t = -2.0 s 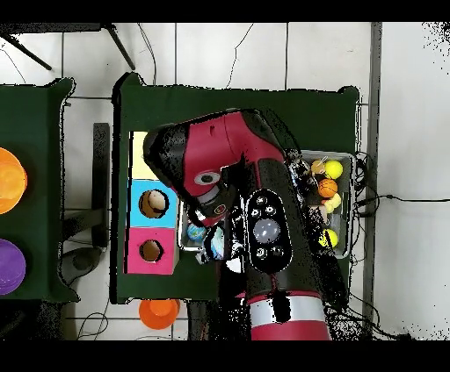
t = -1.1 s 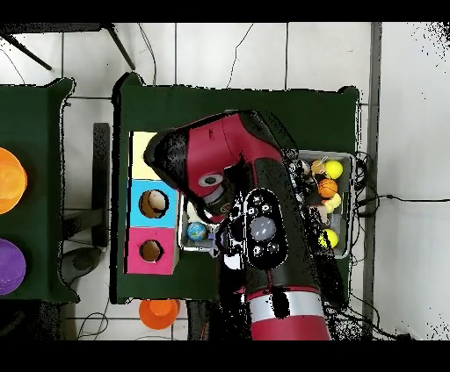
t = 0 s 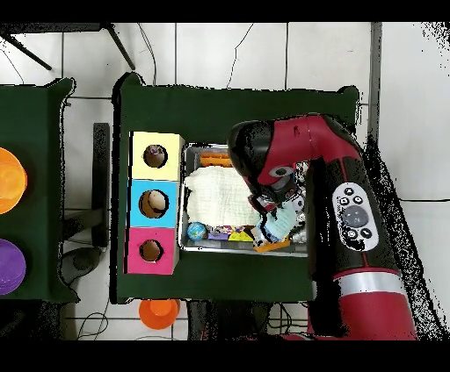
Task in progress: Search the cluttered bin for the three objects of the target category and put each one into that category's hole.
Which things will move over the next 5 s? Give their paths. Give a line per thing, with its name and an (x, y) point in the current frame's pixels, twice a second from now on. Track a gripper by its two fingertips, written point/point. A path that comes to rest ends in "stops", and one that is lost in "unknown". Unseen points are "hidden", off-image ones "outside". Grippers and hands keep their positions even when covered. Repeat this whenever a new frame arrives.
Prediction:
light blue cloth: (278, 223) (286, 224) (295, 224) (300, 223) (302, 223) (304, 222) (307, 220) (311, 217) (313, 215) (313, 213) (313, 211)
gripper: (280, 210)/(280, 210) (294, 211)/(294, 211) (305, 210)/(305, 210) (311, 209)/(311, 209) (315, 209)/(315, 209) (316, 209)/(316, 209) (316, 217)/(321, 204) (315, 217)/(320, 204) (286, 204)/(291, 191) (266, 185)/(272, 173) (254, 160)/(262, 147)

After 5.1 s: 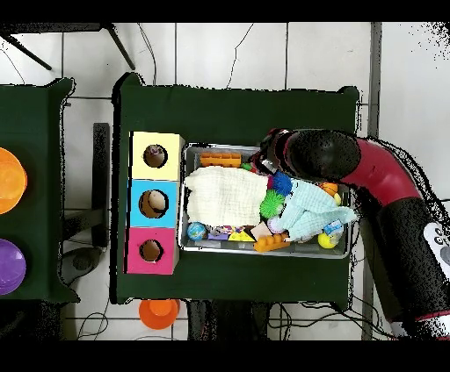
cream cloth: (226, 197) (226, 197) (226, 197) (226, 197) (226, 197) (226, 197) (226, 197) (225, 199) (225, 199) (235, 206) (256, 216)
gripper: (253, 157)/(261, 144) (241, 161)/(249, 148) (219, 167)/(225, 153) (212, 171)/(218, 157) (216, 182)/(221, 169) (219, 183)/(224, 170) (236, 193)/(240, 186) (235, 199)/(235, 199) (236, 200)/(236, 200) (261, 212)/(261, 212) (287, 229)/(287, 229)

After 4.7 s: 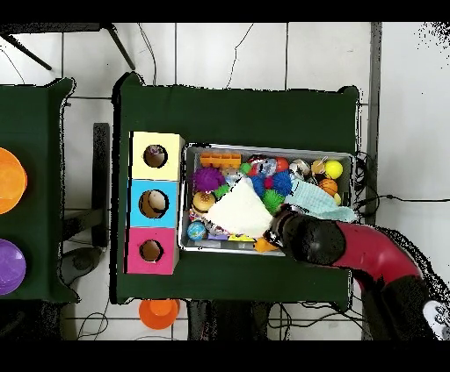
cream cloth: (241, 210) (265, 220) (266, 220) (278, 224) (290, 217) (294, 210) (292, 205) stops
purple spiky ball: (208, 180) (202, 171) stops
gripper: (274, 220)/(274, 220) (289, 231)/(289, 231) (291, 232)/(291, 232) (307, 233)/(307, 233) (323, 213)/(323, 213) (308, 197)/(308, 197) (296, 202)/(302, 188) (290, 200)/(296, 186) (269, 193)/(275, 179) (252, 191)/(259, 177) (245, 193)/(252, 180)

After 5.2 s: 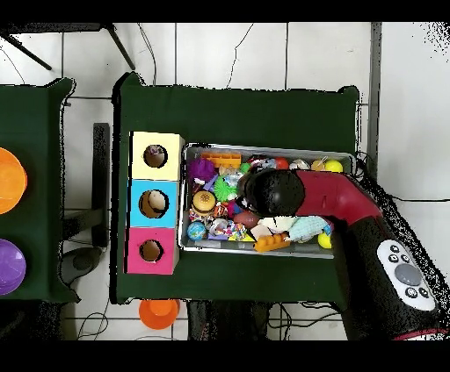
gripper: (244, 195)/(250, 181) (240, 196)/(246, 182) (240, 202)/(246, 189) (234, 212)/(239, 200) (234, 224)/(239, 212) (235, 240)/(239, 228) (236, 245)/(240, 233) (236, 245)/(241, 233) (235, 245)/(240, 233) (229, 240)/(235, 229) (228, 244)/(234, 233)

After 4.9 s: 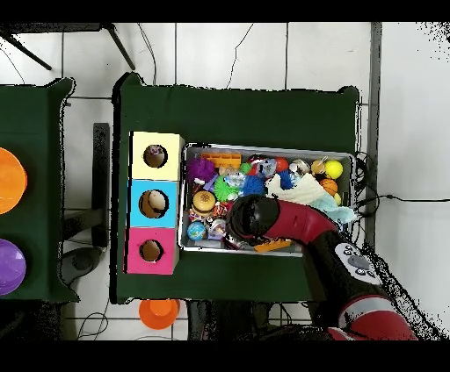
gripper: (228, 243)/(235, 231) (228, 244)/(234, 233) (231, 229)/(237, 218) (233, 224)/(240, 213) (232, 227)/(239, 215) (227, 232)/(233, 221) (220, 248)/(225, 238) (223, 245)/(223, 245) (222, 246)/(222, 246) (226, 231)/(226, 231) (222, 220)/(222, 220)

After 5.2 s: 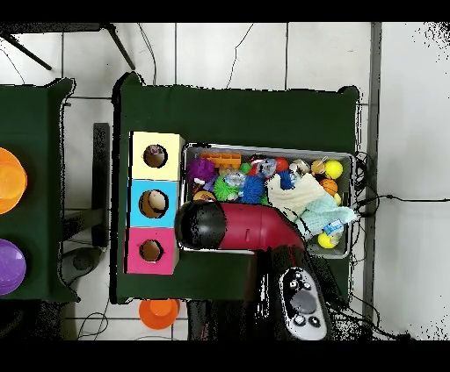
gripper: (207, 218)/(207, 218) (197, 220)/(197, 220) (221, 227)/(221, 227) (241, 230)/(241, 230) (245, 238)/(245, 238) (240, 240)/(241, 238) (235, 239)/(242, 229) (236, 239)/(244, 228) (237, 233)/(238, 232) (234, 228)/(234, 228) (228, 223)/(228, 223)

